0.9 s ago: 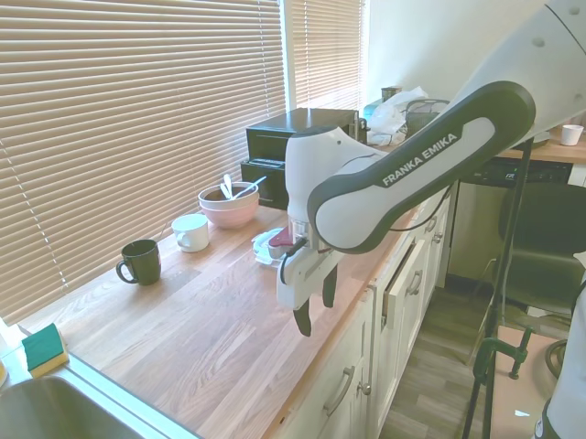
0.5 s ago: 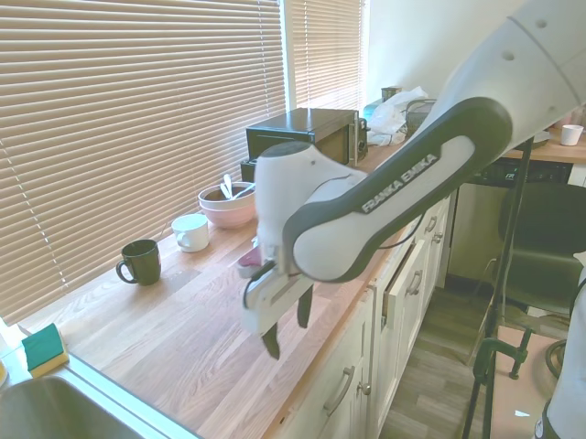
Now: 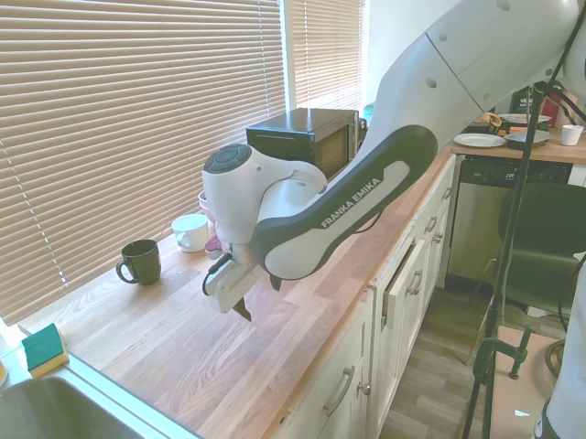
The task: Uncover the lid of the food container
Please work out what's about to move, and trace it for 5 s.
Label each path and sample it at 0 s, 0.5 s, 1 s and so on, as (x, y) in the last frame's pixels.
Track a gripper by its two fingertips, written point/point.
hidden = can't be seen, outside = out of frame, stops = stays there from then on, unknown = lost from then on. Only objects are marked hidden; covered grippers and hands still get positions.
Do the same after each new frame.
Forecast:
clear container lid with teal seal: hidden (281, 243) hidden (281, 243) (281, 243) (282, 243) (283, 242) (284, 241) (283, 239) (291, 229) (300, 214)
gripper: (273, 290)/(247, 317) (278, 248)/(258, 280) (268, 237)/(254, 269) (266, 248)/(257, 279) (266, 241)/(259, 272) (268, 238)/(262, 268) (267, 243)/(264, 260) (267, 248)/(266, 254) (264, 241)/(264, 241) (275, 217)/(275, 217) (293, 194)/(293, 194)

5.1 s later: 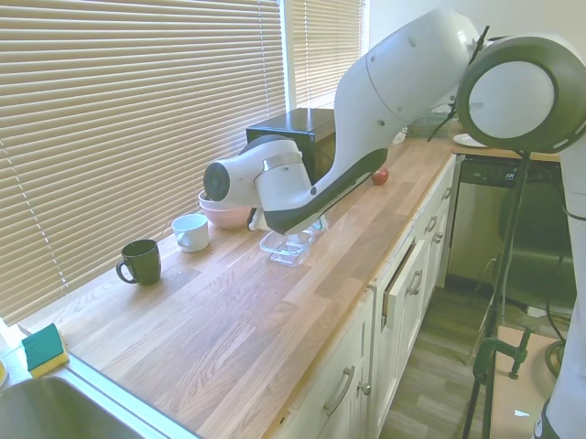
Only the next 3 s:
clear container lid with teal seal: (301, 212) (300, 195) (276, 195) (244, 218) (214, 261) (208, 280) (215, 292)
gripper: (296, 193)/(296, 193) (305, 173)/(305, 173) (271, 158)/(271, 158) (234, 185)/(234, 185) (208, 235)/(208, 235) (216, 250)/(216, 250) (232, 263)/(232, 263)

